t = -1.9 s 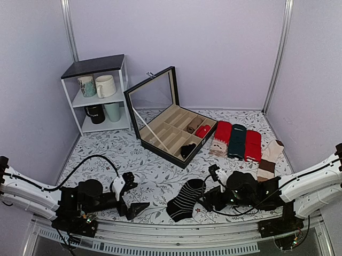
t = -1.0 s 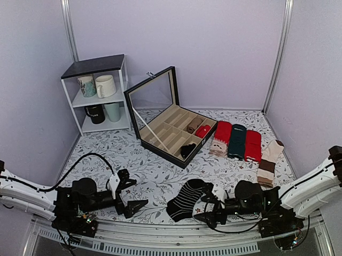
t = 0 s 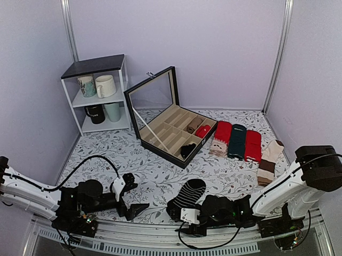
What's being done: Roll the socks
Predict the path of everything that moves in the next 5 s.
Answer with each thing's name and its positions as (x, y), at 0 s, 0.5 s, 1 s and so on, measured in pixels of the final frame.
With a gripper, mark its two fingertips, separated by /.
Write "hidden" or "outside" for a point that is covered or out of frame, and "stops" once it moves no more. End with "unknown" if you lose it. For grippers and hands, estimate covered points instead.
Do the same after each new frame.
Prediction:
robot's left gripper: (138, 186)/(149, 205) (139, 187)/(150, 207) (139, 187)/(150, 207) (140, 187)/(150, 207) (146, 189)/(152, 209) (164, 199)/(165, 217) (171, 209)/(170, 224) (177, 207)/(177, 222) (179, 215)/(179, 215) (179, 217)/(179, 217) (179, 220)/(179, 220)
robot's right gripper: (176, 230)/(177, 216) (177, 227)/(179, 214) (178, 224)/(179, 213) (176, 223)/(177, 217) (179, 215)/(180, 213) (179, 213)/(180, 212) (181, 213)/(182, 213) (182, 214)/(183, 214) (183, 216)/(183, 215) (193, 213)/(195, 209) (190, 222)/(191, 211)

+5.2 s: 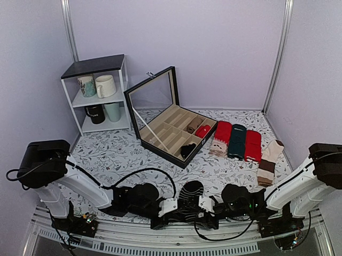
black sock with white stripes: (188, 202) (188, 202) (188, 202) (190, 202) (190, 202) (191, 202) (194, 203) (196, 199) stops
robot's left gripper: (180, 220)/(180, 220) (179, 220)/(179, 220) (179, 220)/(179, 220) (181, 219)/(181, 219) (181, 219)/(181, 219) (181, 219)/(181, 219) (177, 214)/(178, 221) (177, 209)/(177, 218) (179, 208)/(179, 217) (182, 212)/(182, 221) (186, 209)/(185, 219)
robot's right gripper: (188, 222)/(189, 211) (186, 223)/(187, 214) (185, 223)/(187, 213) (193, 225)/(195, 213) (190, 226)/(191, 214) (189, 227)/(190, 217) (190, 221)/(190, 220) (192, 215)/(192, 215) stops

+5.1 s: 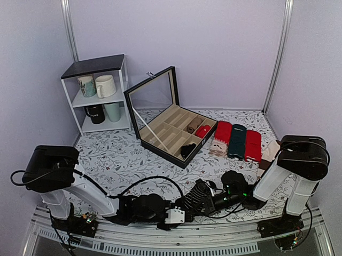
robot's left gripper: (186, 208)/(186, 218) (185, 208)/(185, 215) (186, 211)/(186, 211) (183, 213)/(183, 213) (183, 214)/(183, 214) (183, 214)/(183, 214) (182, 213)/(182, 215) (174, 201)/(175, 209) (177, 209)/(176, 217) (177, 215)/(176, 223) (179, 217)/(179, 217)
robot's right gripper: (191, 213)/(191, 213) (191, 213)/(191, 213) (192, 213)/(194, 213) (198, 214)/(201, 208) (193, 222)/(196, 211) (191, 220)/(193, 211) (189, 214)/(190, 213) (190, 215)/(191, 215) (188, 219)/(188, 218) stops

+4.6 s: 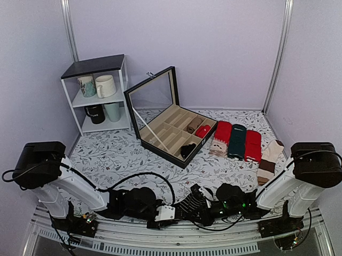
robot's left gripper: (178, 215)/(177, 223) (180, 217)/(180, 217) (180, 214)/(180, 214) (181, 213)/(181, 213) (183, 214)/(183, 214) (188, 215)/(188, 215) (189, 215)/(189, 215) (189, 215)/(189, 215) (186, 213)/(187, 215) (174, 207)/(175, 216) (178, 219)/(178, 229)
robot's right gripper: (188, 218)/(189, 218) (190, 219)/(193, 216) (214, 200)/(219, 196) (208, 200)/(216, 197) (197, 196)/(204, 193) (199, 217)/(202, 209) (193, 219)/(196, 208) (193, 220)/(195, 212) (195, 214)/(195, 214) (195, 215)/(195, 215) (196, 216)/(196, 216)

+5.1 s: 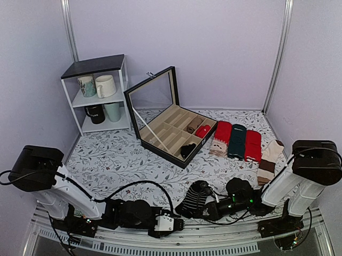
robot's left gripper: (180, 218)/(179, 228) (187, 215)/(187, 226) (188, 211)/(188, 222) (188, 213)/(189, 220) (188, 216)/(188, 216) (187, 217)/(187, 217) (187, 216)/(187, 216) (186, 217)/(186, 217) (186, 217)/(186, 217) (186, 217)/(186, 217) (179, 202)/(179, 207)
robot's right gripper: (196, 217)/(196, 217) (196, 217)/(196, 217) (196, 217)/(196, 217) (196, 217)/(196, 217) (201, 216)/(202, 215) (213, 208)/(215, 203) (198, 222)/(201, 213) (194, 224)/(196, 215) (193, 223)/(195, 215) (192, 216)/(192, 215) (192, 216)/(192, 216)

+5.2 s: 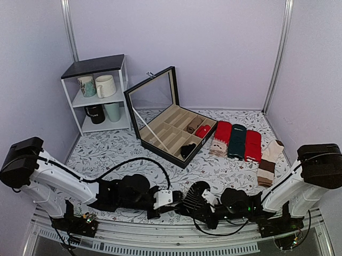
robot's left gripper: (178, 203)/(178, 208) (181, 206)/(180, 215) (182, 209)/(181, 217) (184, 215)/(184, 215) (186, 214)/(186, 214) (188, 215)/(188, 215) (189, 215)/(189, 215) (188, 213)/(188, 214) (180, 205)/(180, 209) (183, 212)/(182, 220) (187, 209)/(185, 217)
robot's right gripper: (192, 216)/(192, 216) (191, 218)/(191, 217) (190, 218)/(190, 218) (191, 219)/(192, 218) (204, 211)/(207, 207) (199, 223)/(202, 215) (196, 219)/(199, 210) (194, 214)/(195, 213) (195, 214)/(195, 213) (193, 215)/(194, 215) (193, 216)/(193, 215)

